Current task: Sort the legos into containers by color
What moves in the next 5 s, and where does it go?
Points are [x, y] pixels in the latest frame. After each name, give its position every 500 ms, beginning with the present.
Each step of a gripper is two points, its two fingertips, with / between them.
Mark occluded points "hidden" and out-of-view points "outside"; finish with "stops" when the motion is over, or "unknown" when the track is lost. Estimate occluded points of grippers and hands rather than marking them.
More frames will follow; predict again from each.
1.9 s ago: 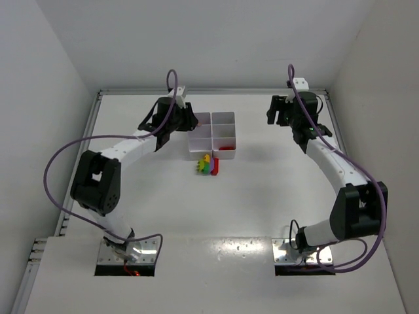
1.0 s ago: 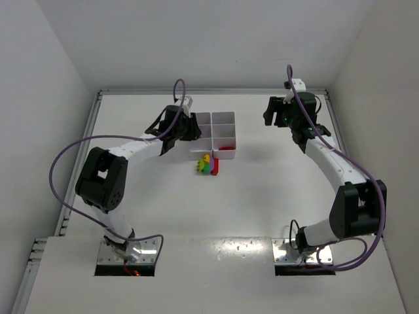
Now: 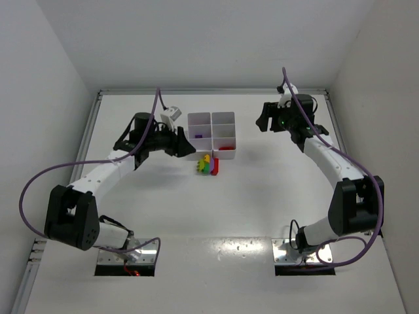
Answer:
lime green lego: [200, 166] [200, 166] [201, 165] [201, 164] [202, 165] [206, 168] [209, 169] [209, 169] [208, 169] [205, 157] [204, 151]
yellow lego: [206, 159] [206, 159] [207, 159] [208, 158] [208, 158] [212, 161] [214, 161] [214, 161] [214, 163] [211, 152] [210, 146]
dark green lego: [206, 168] [206, 168] [206, 168] [206, 167] [207, 167] [212, 170] [214, 170] [215, 170] [214, 171] [211, 161] [210, 154]
large purple lego: [211, 165] [211, 165] [212, 165] [212, 165] [213, 165] [217, 167] [219, 167] [219, 168] [219, 168] [217, 157] [216, 150]
large red lego: [215, 167] [215, 167] [216, 167] [216, 167] [217, 167] [221, 168] [224, 169] [224, 169] [224, 168] [222, 157] [222, 149]
robot's left gripper: [189, 146]/[196, 150] [190, 168]/[199, 168] [192, 168]/[201, 166] [194, 165]/[202, 162] [199, 162]/[203, 160] [204, 166]/[209, 164] [203, 169]/[208, 166] [208, 170]/[213, 168] [209, 171]/[212, 169] [204, 157]/[206, 158] [204, 150]/[206, 151]
robot's right gripper: [257, 122]/[273, 120] [256, 125]/[271, 123] [255, 125]/[270, 123] [255, 127]/[270, 125] [255, 128]/[269, 126] [255, 128]/[269, 126] [255, 128]/[269, 126] [255, 128]/[269, 126] [253, 129]/[267, 127] [233, 140]/[239, 138] [223, 152]/[224, 149]

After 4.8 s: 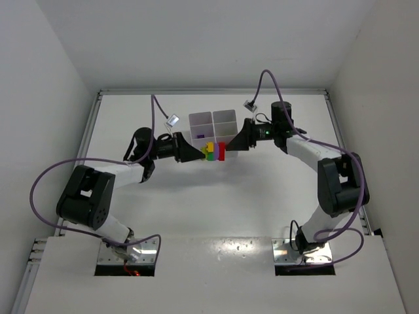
lime green lego: [204, 152] [204, 149] [198, 148] [194, 144] [191, 135] [197, 121] [204, 110] [218, 106] [226, 113] [227, 120] hidden
yellow lego: [210, 147] [210, 143] [219, 134] [226, 133] [237, 128] [249, 125] [256, 124] [258, 126] [261, 126] [265, 125] [265, 126]
dark green lego: [210, 156] [211, 152] [219, 143] [225, 142] [237, 137] [250, 133] [259, 132] [262, 133] [265, 133] [268, 133] [269, 133]
large purple lego: [216, 151] [217, 148] [225, 139] [231, 137] [242, 132] [255, 129] [262, 127] [264, 128] [267, 128] [271, 128] [271, 129]
large red lego: [222, 151] [222, 147] [231, 138] [238, 137] [249, 132] [261, 129] [268, 127] [269, 127] [272, 128] [275, 127] [276, 128]
robot's left gripper: [203, 154]/[205, 155] [205, 149]/[206, 150] [198, 149]/[199, 149] [193, 148]/[196, 148] [187, 138]/[192, 140] [194, 121]/[198, 124] [202, 110]/[204, 115] [215, 106]/[217, 112] [223, 112]/[225, 118] [225, 119]/[226, 125] [224, 124]/[225, 137]
robot's right gripper: [226, 148]/[227, 146] [222, 152]/[223, 150] [229, 143]/[230, 142] [238, 142]/[239, 140] [248, 137]/[250, 135] [260, 135]/[264, 133] [268, 131]/[273, 128] [270, 132]/[274, 130] [272, 132]/[276, 129] [277, 132]/[281, 130] [277, 133]/[282, 130]

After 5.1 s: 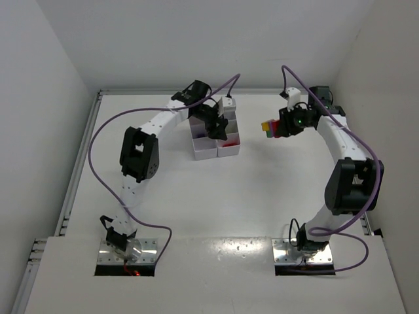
yellow lego: [265, 126] [254, 127] [231, 128] [227, 123] [225, 121] [225, 118] [226, 117] [226, 119] [215, 121] [188, 110] [176, 109]
dark green lego: [269, 133] [255, 135] [233, 136] [229, 131] [226, 131] [225, 131] [226, 131] [226, 132] [215, 134] [192, 123] [180, 121]
large purple lego: [271, 129] [260, 131] [237, 131] [234, 126] [230, 126] [228, 126] [229, 126] [229, 127] [219, 129] [194, 116] [183, 115]
large red lego: [276, 129] [266, 131] [244, 131] [240, 126] [236, 126] [234, 126] [235, 126] [236, 127] [238, 127] [239, 133] [232, 135]
robot's left gripper: [225, 125]/[226, 139] [221, 125]/[224, 138] [213, 115]/[218, 118] [214, 123]/[221, 127] [220, 123]/[227, 129] [224, 126]/[227, 129] [223, 125]/[228, 129] [224, 126]/[227, 128] [211, 130]/[215, 132] [187, 120]/[191, 121] [172, 118]/[177, 118]
robot's right gripper: [277, 133]/[281, 131] [265, 135]/[269, 133] [243, 136]/[247, 133] [239, 130]/[243, 127] [236, 130]/[240, 127] [234, 131]/[238, 128] [235, 131]/[239, 128] [236, 133]/[240, 129] [238, 132]/[242, 128] [239, 140]/[244, 136] [232, 143]/[236, 140]

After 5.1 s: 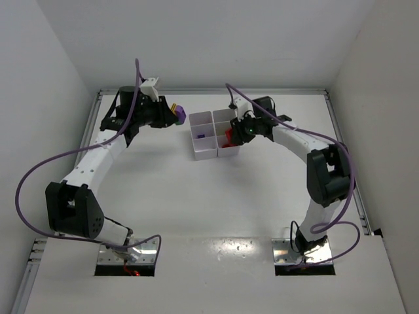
yellow lego: [173, 109] [175, 110] [180, 113] [192, 115] [200, 116] [198, 114] [181, 109] [167, 106] [172, 108] [186, 116] [205, 135]
dark green lego: [177, 121] [180, 123] [184, 125] [196, 127] [203, 127] [206, 128] [212, 129] [210, 131] [206, 130] [213, 121] [234, 112]
large purple lego: [180, 114] [182, 116] [187, 118] [199, 120] [206, 120] [209, 120] [216, 123] [213, 124] [209, 125] [217, 117] [238, 107]
robot's left gripper: [172, 118]/[177, 118] [175, 120]/[179, 120] [179, 121]/[183, 122] [193, 124]/[196, 125] [201, 124]/[204, 125] [200, 123]/[204, 125] [174, 115]/[178, 115] [165, 114]/[169, 113] [166, 115]/[171, 115] [181, 119]/[184, 120] [200, 141]/[203, 143]
robot's right gripper: [232, 141]/[235, 138] [229, 137]/[233, 134] [226, 142]/[236, 134] [217, 129]/[220, 120] [204, 125]/[211, 115] [208, 122]/[210, 119] [218, 125]/[220, 121] [211, 128]/[215, 125] [207, 128]/[211, 126] [214, 112]/[218, 109] [237, 112]/[242, 110]

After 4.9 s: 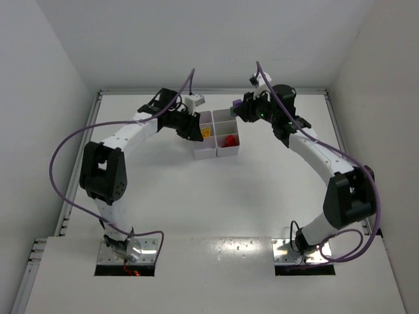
yellow lego: [206, 132] [204, 143] [205, 147] stops
dark green lego: [233, 111] [235, 114] [228, 122] [218, 130] [209, 134] [208, 133] [204, 133] [203, 127] [219, 117] [226, 114] hidden
large purple lego: [238, 107] [239, 109] [234, 117] [224, 125] [214, 129] [212, 128] [220, 125] [239, 119] [255, 120] [261, 122] [263, 123]
robot's left gripper: [199, 137]/[202, 139] [197, 147]/[201, 151] [193, 133]/[200, 139] [202, 131]/[205, 135] [206, 132]/[207, 136] [208, 132]/[208, 136] [209, 133]/[208, 135] [197, 129]/[199, 130] [222, 121]/[226, 124] [221, 112]/[227, 114] [221, 112]/[230, 116]
robot's right gripper: [235, 109]/[240, 107] [238, 113]/[243, 110] [237, 115]/[241, 113] [223, 129]/[224, 127] [214, 130]/[215, 128] [212, 130]/[212, 129] [212, 127]/[213, 125] [242, 117]/[243, 116] [255, 121]/[258, 120] [261, 122]/[265, 121] [262, 123]/[266, 122]

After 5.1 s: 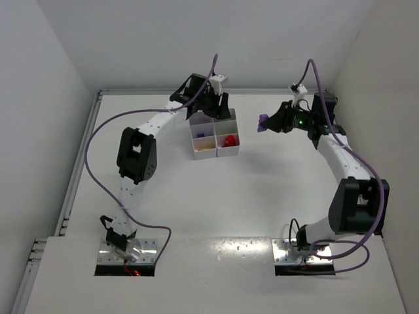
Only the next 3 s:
large purple lego: [263, 123] [237, 122] [207, 125] [204, 124] [205, 132] stops
robot's left gripper: [222, 112]/[231, 116] [201, 87]/[210, 89] [164, 97]/[175, 96] [161, 96]/[172, 96] [159, 97]/[177, 97] [161, 109]/[180, 111] [152, 137]/[171, 140]
robot's right gripper: [262, 123]/[265, 122] [233, 124]/[236, 122] [205, 125]/[209, 123] [201, 124]/[205, 121] [200, 132]/[209, 126] [235, 98]/[248, 92] [278, 142]/[291, 140]

